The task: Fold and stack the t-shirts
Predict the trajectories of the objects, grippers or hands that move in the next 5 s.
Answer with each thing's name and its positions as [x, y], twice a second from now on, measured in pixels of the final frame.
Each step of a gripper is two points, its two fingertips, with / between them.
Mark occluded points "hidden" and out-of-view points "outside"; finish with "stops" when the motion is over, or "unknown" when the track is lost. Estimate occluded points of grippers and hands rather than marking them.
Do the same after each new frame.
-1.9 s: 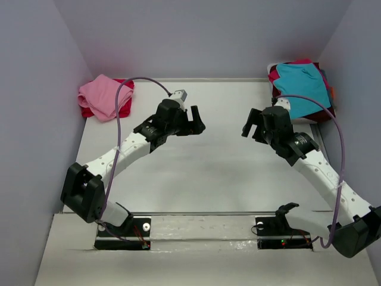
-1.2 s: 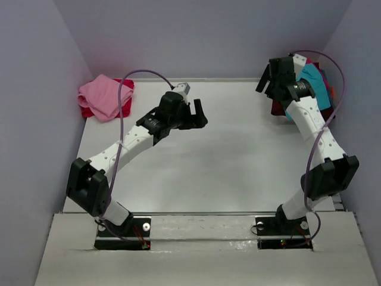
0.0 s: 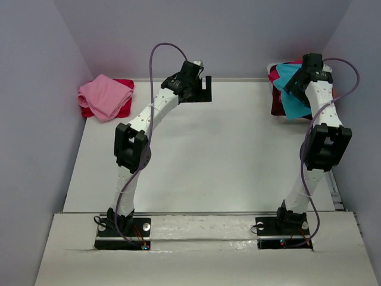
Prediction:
turquoise t-shirt: [301, 89] [301, 89] [294, 92] [265, 124] [253, 130] [193, 139] [211, 152] [218, 147] stops
left gripper: [209, 76]/[196, 77] [206, 78]/[193, 79] [204, 81]/[191, 83] [194, 76]/[180, 78] [187, 75]/[173, 78] [176, 74]/[161, 78] [174, 82]/[160, 85] [172, 87]/[158, 90] [175, 89]/[160, 92] stops
right gripper: [286, 90]/[295, 97] [292, 93]/[296, 97] [285, 90]/[287, 92] [279, 89]/[280, 91] [245, 109]/[246, 111] [208, 117]/[211, 118] [212, 122]/[216, 122] [209, 131]/[222, 131] [213, 150]/[224, 151] [214, 159]/[224, 160] [216, 158]/[221, 158]

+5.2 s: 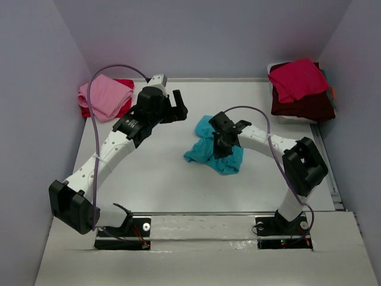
left gripper: [176, 91]/[162, 94] [178, 92]/[164, 95] [179, 94]/[165, 97] [179, 94]/[165, 97] [179, 94]/[165, 97] [179, 96]/[166, 99] [190, 110]/[177, 113] [212, 137]/[199, 138] [220, 152]/[209, 153] [232, 163]/[222, 162] [235, 165]/[227, 165]
right gripper: [217, 157]/[220, 157] [217, 135]/[220, 136] [218, 138]/[224, 138] [217, 162]/[227, 163] [215, 161]/[222, 161] [217, 135]/[220, 136] [221, 102]/[224, 103] [227, 104]/[229, 105] [230, 101]/[232, 102] stops

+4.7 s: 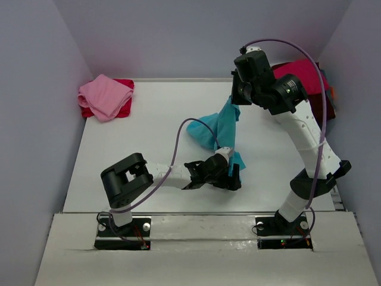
turquoise t-shirt: [221, 141] [221, 141] [222, 142] [222, 141] [222, 139] [228, 140] [241, 152] [260, 160] [274, 164] [266, 159] [250, 142]
left gripper: [236, 164]/[226, 164] [235, 166]/[228, 165] [233, 167]/[229, 166] [231, 166]/[229, 166] [230, 166]/[228, 165] [230, 170]/[228, 169] [213, 163]/[211, 162] [207, 165]/[205, 164] [214, 177]/[211, 176] [202, 165]/[200, 164] [172, 134]/[169, 133]
right gripper: [232, 102]/[235, 102] [232, 102]/[234, 103] [231, 103]/[234, 104] [232, 104]/[234, 104] [233, 104]/[236, 105] [250, 106]/[253, 107] [290, 112]/[292, 113] [329, 120]/[330, 122] [349, 127]/[351, 129] [349, 121]/[351, 123] [351, 97]/[352, 99]

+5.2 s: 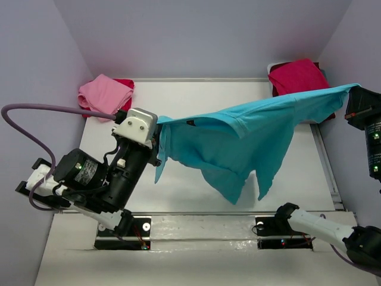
turquoise t-shirt: [244, 136] [253, 135] [261, 136] [269, 136] [277, 134] [283, 132] [287, 138] [298, 144] [295, 147] [253, 138] [221, 133]
left gripper: [161, 123]/[158, 122] [169, 120]/[166, 118] [186, 110]/[184, 109] [207, 99]/[204, 98] [220, 89]/[218, 88] [228, 85]/[226, 84] [239, 93]/[237, 92] [256, 109]/[254, 108] [255, 120]/[253, 119] [210, 113]/[208, 112] [178, 117]/[176, 117]
right gripper: [351, 88]/[353, 90] [365, 90]/[367, 91] outside outside outside outside outside outside outside [265, 80]/[268, 81] [224, 82]/[226, 83]

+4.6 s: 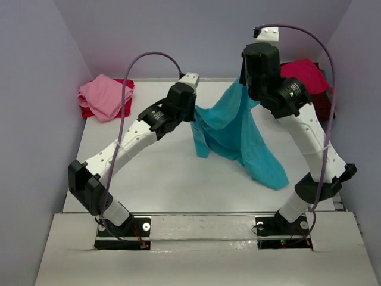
turquoise t-shirt: [238, 135] [214, 133] [200, 134] [196, 136] stops
left gripper: [196, 108]/[193, 107] [171, 121]/[168, 121] [153, 131]/[151, 130] [143, 132]/[137, 135] [152, 125]/[143, 130] [171, 117]/[161, 120] [175, 118]/[165, 120] [174, 124]/[165, 126] [175, 125]/[165, 126] [175, 125]/[166, 127] [177, 126]/[168, 128]
right gripper: [240, 81]/[243, 82] [217, 83]/[219, 84] [204, 87]/[206, 88] [199, 89]/[206, 89] [208, 100]/[219, 101] [226, 121]/[236, 124] [239, 148]/[250, 152] [249, 154]/[259, 159] [251, 150]/[261, 156] stops

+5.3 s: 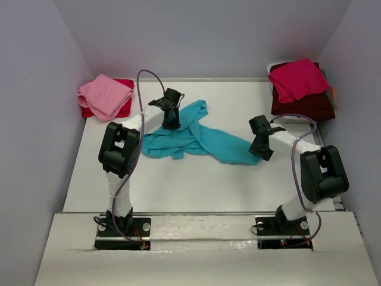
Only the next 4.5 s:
turquoise t-shirt: [194, 138] [194, 138] [198, 136] [202, 135] [202, 135] [202, 135] [202, 135] [202, 135] [201, 132] [209, 126]
left gripper: [178, 127]/[170, 129] [174, 130]/[172, 130] [171, 125]/[169, 125] [175, 122]/[170, 122] [184, 133]/[175, 132] [183, 134]/[175, 133] [182, 132]/[177, 131] [178, 131]/[176, 130] [166, 106]/[163, 106] [157, 100]/[155, 100]
right gripper: [250, 151]/[259, 157] [254, 152]/[257, 153] [255, 135]/[258, 136] [256, 120]/[258, 121] [255, 123]/[257, 125] [255, 124]/[257, 125] [255, 124]/[257, 125] [254, 125]/[257, 126] [255, 121]/[257, 122] [254, 99]/[256, 101]

